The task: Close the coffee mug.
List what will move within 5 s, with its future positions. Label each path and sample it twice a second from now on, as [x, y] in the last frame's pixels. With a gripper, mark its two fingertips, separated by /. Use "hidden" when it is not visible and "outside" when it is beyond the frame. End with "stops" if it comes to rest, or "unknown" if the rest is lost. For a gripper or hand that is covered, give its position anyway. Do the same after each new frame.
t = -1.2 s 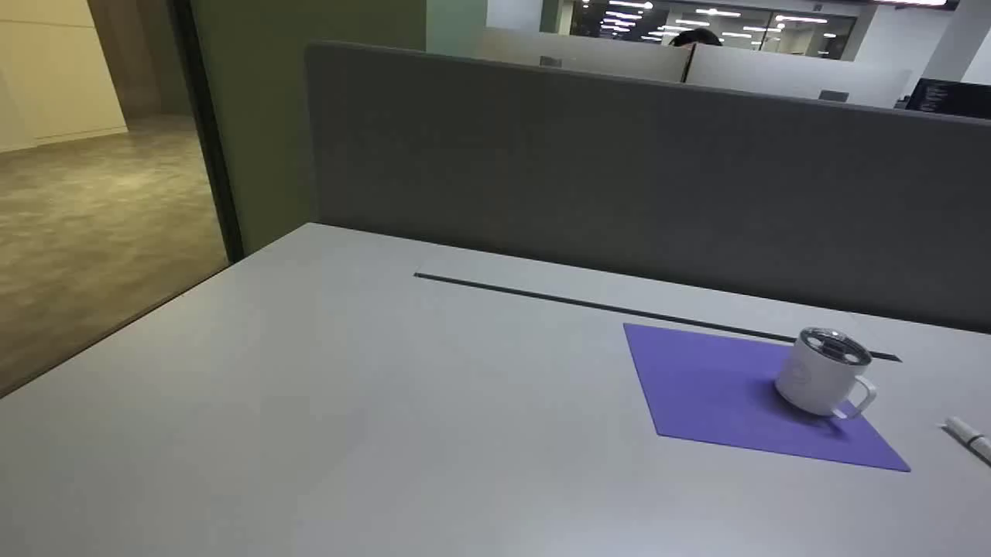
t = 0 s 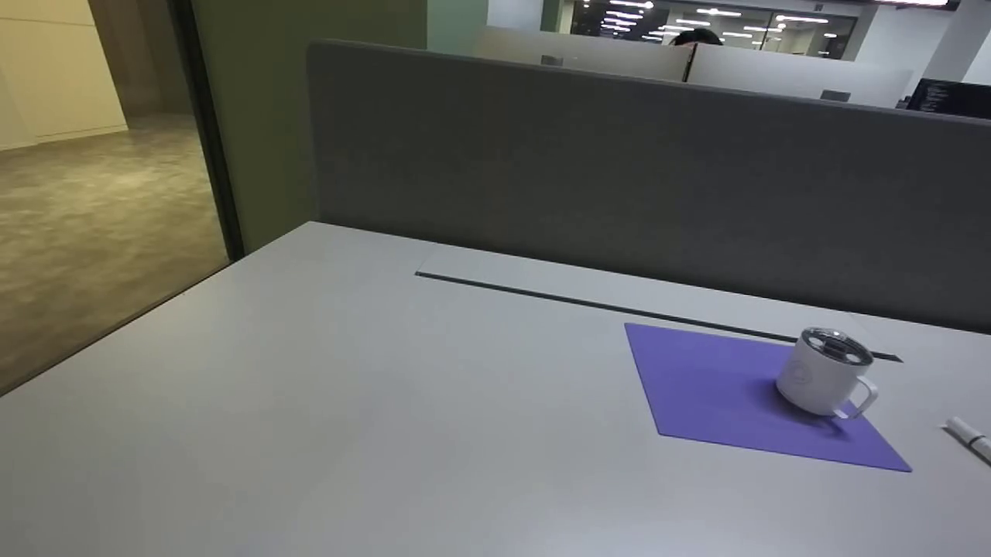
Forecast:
black robot gripper: outside outside outside outside outside [921, 243]/[927, 246] [909, 295]/[915, 298] [896, 318]/[902, 321] [884, 325]/[890, 328] [871, 332]/[877, 335] [854, 337]/[861, 340]

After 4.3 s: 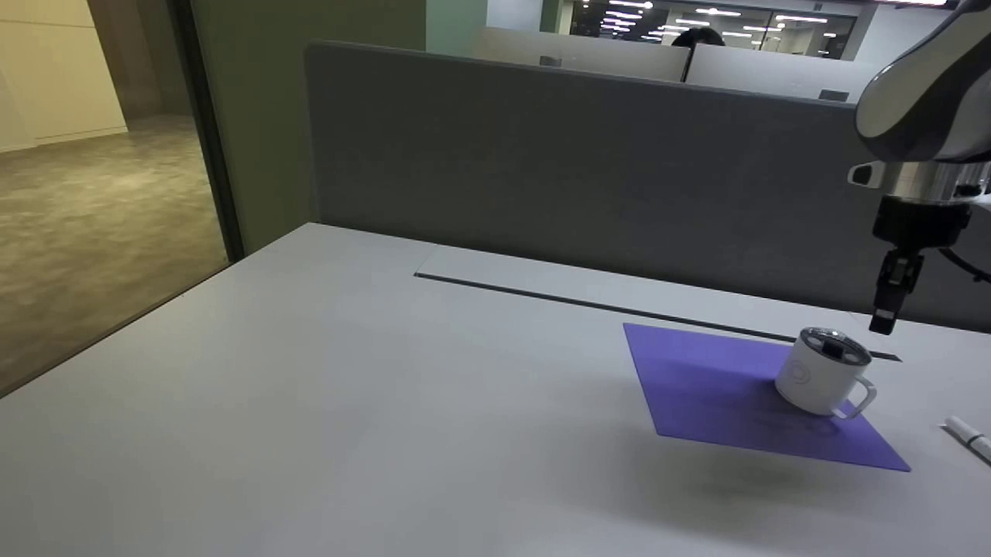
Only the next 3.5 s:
black robot gripper: [876, 330]/[883, 333] [860, 335]/[866, 338] [844, 341]/[851, 344] [836, 342]/[842, 345] [828, 343]/[834, 346] [829, 335]/[835, 338] [839, 305]/[845, 308] [860, 291]/[866, 294]

